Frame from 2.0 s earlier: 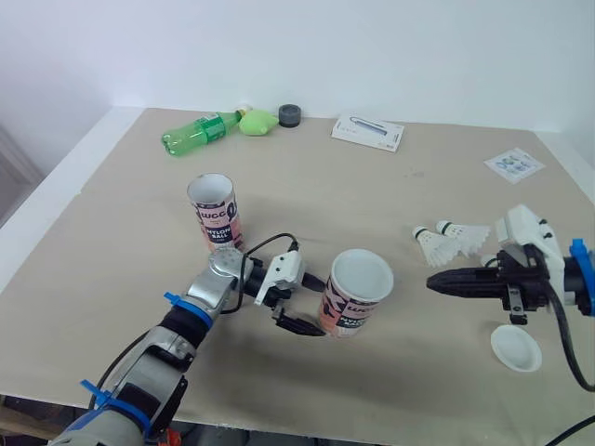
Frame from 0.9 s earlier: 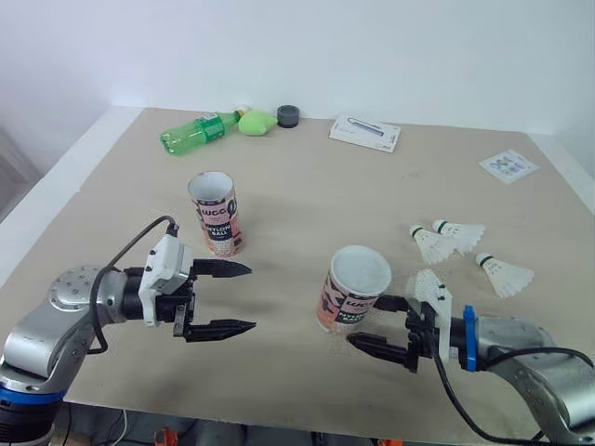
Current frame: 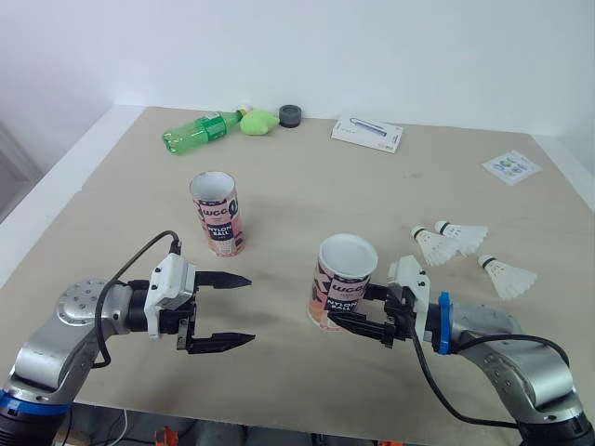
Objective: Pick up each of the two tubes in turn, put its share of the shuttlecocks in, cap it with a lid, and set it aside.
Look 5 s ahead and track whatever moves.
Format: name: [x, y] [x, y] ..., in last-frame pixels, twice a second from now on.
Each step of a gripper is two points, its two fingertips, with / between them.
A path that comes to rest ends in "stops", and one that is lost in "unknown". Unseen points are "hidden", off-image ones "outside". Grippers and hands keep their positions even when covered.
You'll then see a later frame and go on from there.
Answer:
pink shuttlecock tube with white cap: [341, 282] [450, 237] [582, 230] [590, 282] [584, 281] stops
left gripper: [252, 282]/[256, 336] [272, 274]/[276, 324] [299, 258]/[304, 305] [316, 251]/[320, 297] [328, 248]/[333, 295] [336, 242]/[342, 290] [341, 239]/[346, 288] [340, 244]/[344, 292] [336, 250]/[338, 299] [333, 259]/[333, 308] [284, 266]/[289, 311]
right gripper: [341, 287]/[327, 315] [442, 239]/[429, 260] [563, 186]/[552, 204] outside [591, 265]/[574, 277] [590, 263]/[570, 276] [588, 264]/[562, 278] [589, 269]/[556, 286] [593, 276]/[565, 293] [593, 283]/[555, 293] [406, 263]/[381, 298]

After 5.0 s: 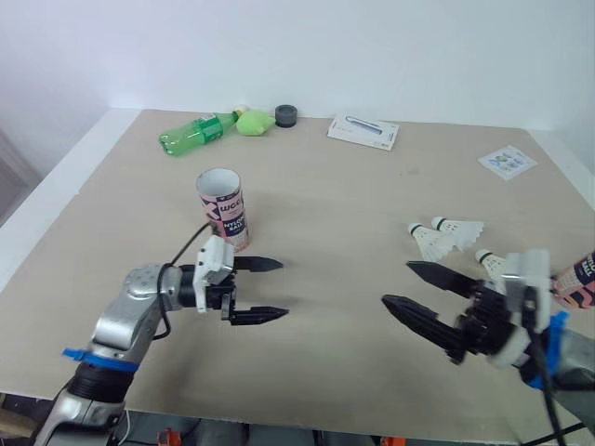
pink shuttlecock tube: [223, 210] [229, 209] [230, 208] [232, 207] [233, 208] [258, 230] [278, 270] [290, 280] [296, 277] stops
white shuttlecock: [432, 242] [438, 244] [438, 244] [438, 244] [438, 244] [438, 244] [440, 244] [440, 244] [439, 244] [438, 243] [408, 228]
left gripper: [284, 266]/[289, 311] [213, 256]/[240, 284] [218, 237]/[244, 261] [224, 218]/[248, 237] [231, 213]/[255, 228] [263, 231]/[273, 256] [283, 267]/[275, 304] [295, 276]/[282, 311] [299, 274]/[287, 309] [299, 273]/[288, 308] [302, 272]/[291, 307]
right gripper: [406, 263]/[381, 298] [372, 249]/[350, 278] [378, 256]/[354, 285] [384, 263]/[358, 292] [390, 265]/[363, 293] [402, 261]/[374, 288] [458, 260]/[425, 284] [473, 275]/[435, 287] [448, 255]/[415, 263] [427, 249]/[405, 252] [409, 242]/[403, 243]

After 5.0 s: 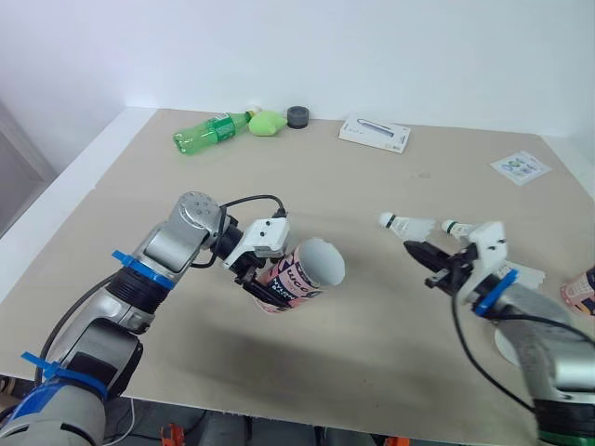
pink shuttlecock tube with white cap: [584, 289] hidden [589, 300] [590, 305] hidden hidden hidden hidden hidden hidden hidden
pink shuttlecock tube: [299, 275] [302, 271] [307, 272] [314, 273] [322, 275] stops
white shuttlecock: [408, 228] [397, 248] [359, 247] hidden hidden hidden hidden hidden hidden hidden hidden
white shuttlecock: [515, 276] hidden hidden [531, 285] [539, 287] [542, 288] [541, 286] [482, 268] [409, 245] hidden hidden
white shuttlecock: [469, 235] [469, 235] [475, 238] [484, 242] [492, 245] [496, 246] [496, 246] [498, 247] [499, 249] hidden hidden
round white plastic lid: [518, 346] [519, 342] [526, 349] [533, 354] [542, 359] [545, 361] [546, 363] [547, 365] stops
left gripper: [302, 272]/[291, 307] [305, 269]/[295, 302] [310, 270]/[300, 303] [317, 271]/[307, 304] [324, 273]/[314, 305] [327, 274]/[317, 306] stops
right gripper: [409, 242]/[403, 243] [410, 266]/[406, 270] [382, 248]/[376, 268] [449, 254]/[434, 286] [540, 293]/[511, 305] [545, 293]/[514, 298] [533, 293]/[522, 295] [476, 280]/[471, 283] [408, 265]/[404, 269] [387, 251]/[383, 277] [427, 249]/[416, 278]

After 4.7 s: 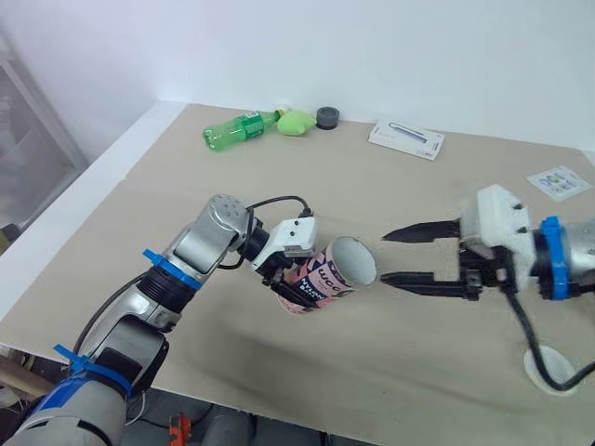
white shuttlecock: hidden hidden [496, 246] [471, 232] [446, 218] [387, 238] [350, 254] [344, 256] hidden hidden hidden
right gripper: [382, 238]/[379, 278] [456, 256]/[441, 279] [510, 268]/[486, 276] [480, 251]/[465, 257] [449, 235]/[444, 238] [397, 250]/[393, 258] [357, 233]/[362, 282] [363, 247]/[365, 265] [351, 256]/[352, 263] [332, 261]/[333, 267] [321, 260]/[324, 265]

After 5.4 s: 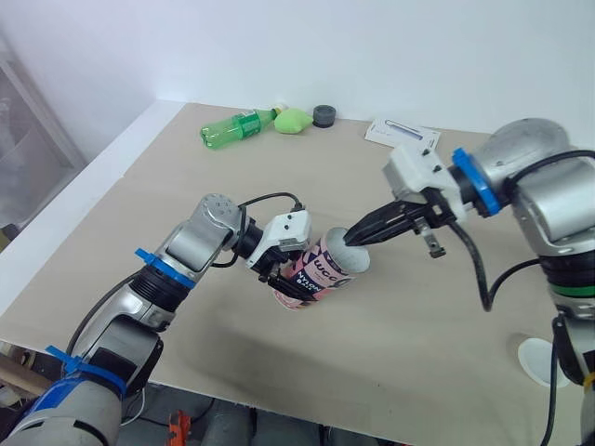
pink shuttlecock tube with white cap: hidden [592, 311] hidden hidden [592, 311] [591, 310] [590, 308] hidden hidden [589, 303] [586, 299]
pink shuttlecock tube: [321, 269] [337, 276] [360, 269] [367, 278] [370, 284] [369, 285] [367, 286] [366, 286] stops
white shuttlecock: [341, 256] [353, 260] [366, 251] [375, 260] [377, 267] stops
round white plastic lid: [543, 362] [543, 362] [541, 360] [542, 362] [541, 360] [541, 359] [537, 355] [533, 353] [506, 322] [441, 271] [385, 261]
left gripper: [325, 269]/[317, 300] [340, 273]/[334, 309] [364, 265]/[361, 308] [371, 277]/[368, 312] [374, 282]/[371, 318] [374, 283]/[371, 319] [371, 284]/[368, 320] [371, 284]/[366, 319] [370, 283]/[365, 318] stops
right gripper: [343, 238]/[346, 243] [399, 218]/[398, 225] [449, 250]/[447, 254] [485, 290]/[481, 294] [529, 311]/[515, 327] [565, 306]/[538, 340] [558, 317]/[537, 343] [539, 328]/[528, 341] [506, 300]/[502, 306] [432, 243]/[431, 251] [369, 235]/[370, 242]

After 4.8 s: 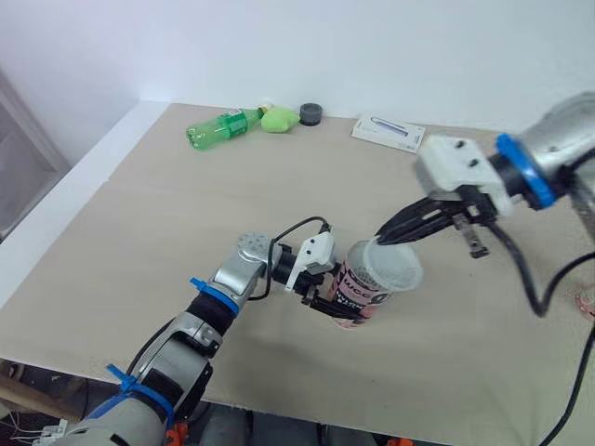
pink shuttlecock tube: [364, 283] [362, 282] [361, 280] [361, 280] [361, 280] [361, 280] [360, 279] [358, 279] [355, 283] [351, 285] [347, 285]
round white plastic lid: [392, 263] [375, 258] [373, 257] [372, 256] [373, 255] [372, 255] [370, 255] [368, 256] [366, 261] [362, 263] [356, 264]
left gripper: [369, 282]/[364, 318] [364, 279]/[360, 314] [364, 279]/[359, 314] [363, 279]/[359, 314] [363, 278]/[359, 313] [363, 278]/[359, 312] [363, 278]/[359, 312] [362, 278]/[359, 312] [359, 280]/[356, 315] [346, 281]/[342, 318] [326, 282]/[321, 322]
right gripper: [376, 235]/[377, 242] [358, 236]/[360, 242] [351, 234]/[355, 243] [352, 229]/[357, 241] [366, 219]/[372, 236] [369, 239]/[371, 245] [358, 253]/[360, 258] [349, 248]/[352, 253] [352, 255]/[355, 261] [367, 265]/[367, 279] [389, 275]/[385, 304]

